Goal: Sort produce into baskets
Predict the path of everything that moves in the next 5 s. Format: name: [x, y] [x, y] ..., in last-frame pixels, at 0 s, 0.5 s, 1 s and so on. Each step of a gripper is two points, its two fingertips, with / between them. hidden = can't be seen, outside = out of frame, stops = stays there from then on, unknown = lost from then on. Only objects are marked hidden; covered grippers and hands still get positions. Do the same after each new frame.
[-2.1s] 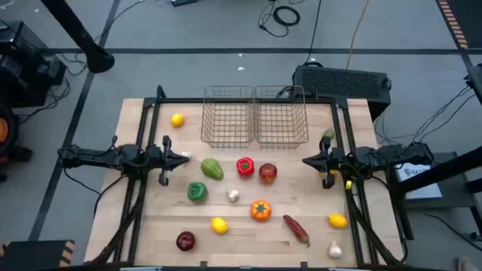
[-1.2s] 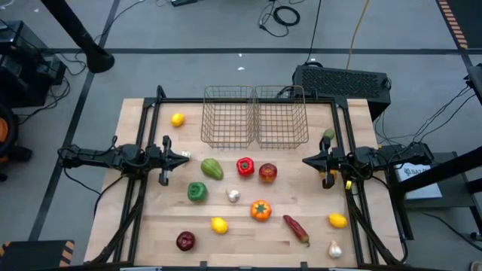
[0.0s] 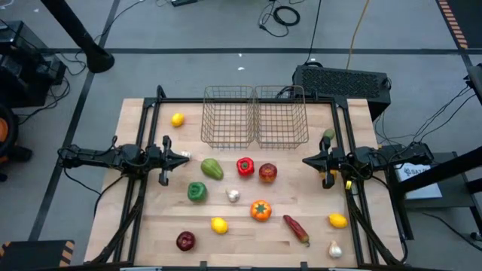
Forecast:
robot's left gripper: [189, 160]/[189, 161] [189, 160]/[189, 161] [189, 160]/[189, 161] [189, 160]/[189, 161] [189, 160]/[189, 161] [189, 160]/[189, 161] [189, 160]/[189, 161] [189, 160]/[189, 161] [189, 160]/[189, 161] [189, 157]/[189, 158] [172, 129]/[172, 130]
robot's right gripper: [302, 160]/[302, 160] [302, 161]/[302, 161] [302, 160]/[302, 160] [302, 161]/[302, 161] [302, 161]/[302, 161] [302, 160]/[302, 160] [303, 159]/[303, 159] [320, 132]/[320, 132] [299, 150]/[299, 150] [288, 166]/[288, 166] [286, 167]/[286, 167]

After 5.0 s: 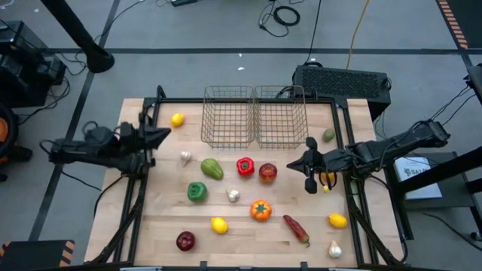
red apple: [268, 173] [268, 173] [268, 173] [268, 173] [268, 173] [268, 173] [268, 173] [267, 172] [268, 167] [270, 162] [273, 154]
robot's left gripper: [172, 129]/[172, 130] [214, 155]/[214, 156] [217, 178]/[217, 179] [215, 182]/[215, 184] [215, 179]/[215, 180] stops
robot's right gripper: [286, 167]/[286, 167] [284, 168]/[284, 168] [275, 173]/[275, 173] [272, 176]/[273, 168] [271, 170]/[273, 162] [267, 169]/[269, 161] [266, 170]/[267, 164] [266, 168]/[266, 166] [267, 165]/[267, 164] [273, 156]/[273, 156] [275, 146]/[275, 145]

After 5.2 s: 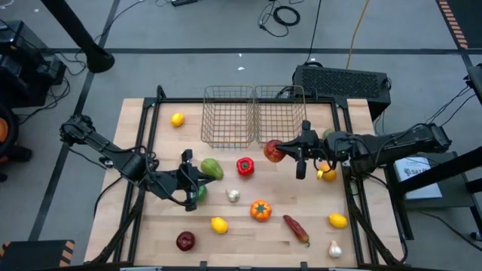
red apple: [275, 151] [277, 131] [277, 90] [270, 97] [268, 102] [269, 105] [273, 105] stops
robot's left gripper: [215, 178]/[215, 179] [216, 173]/[216, 174] [216, 163]/[216, 164] [217, 160]/[217, 161] [219, 150]/[219, 151] [220, 150]/[221, 151] [219, 152]/[220, 153] [213, 158]/[214, 159] [196, 176]/[196, 177] [191, 193]/[192, 196] [192, 188]/[194, 196]
robot's right gripper: [276, 146]/[276, 146] [279, 125]/[279, 125] [278, 85]/[278, 85] [270, 92]/[270, 92] [266, 97]/[266, 97] [264, 99]/[266, 98] [267, 95]/[271, 92] [282, 121]/[284, 116] [284, 132]/[285, 126] stops

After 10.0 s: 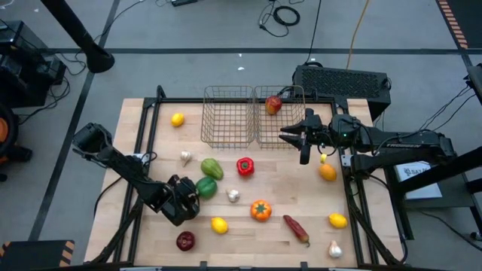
green bell pepper: [206, 187] [206, 187] [206, 187] [206, 187] [207, 187] [207, 187] [206, 187] [207, 185] [209, 181] [212, 173] [219, 139]
robot's left gripper: [196, 191]/[199, 196] [197, 190]/[200, 194] [196, 189]/[199, 194] [196, 189]/[199, 194] [196, 189]/[199, 194] [197, 190]/[199, 195] [197, 190]/[199, 194] [198, 190]/[200, 193] [200, 189]/[200, 190] [202, 189]/[202, 190] [210, 146]/[211, 147]

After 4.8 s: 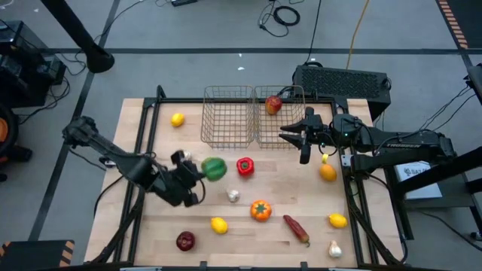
green bell pepper: [214, 169] [227, 96] [235, 81] [231, 93] [227, 105] [224, 117] hidden [224, 115] stops
robot's left gripper: [205, 172]/[205, 173] [217, 101]/[218, 102] [227, 91]/[228, 91] [226, 107]/[226, 107] [227, 108]/[227, 110] [230, 103]/[232, 106] [231, 112]/[234, 118] [235, 149]/[236, 156] [215, 166]/[215, 173] [208, 167]/[209, 174] [211, 174]/[212, 181]
robot's right gripper: [279, 135]/[280, 129] [279, 135]/[280, 129] [280, 128]/[281, 121] [280, 127]/[282, 120] [280, 127]/[282, 120] [280, 127]/[282, 120] [280, 130]/[281, 123] [280, 131]/[281, 125] [281, 139]/[282, 133] [283, 178]/[283, 172] [294, 218]/[295, 211]

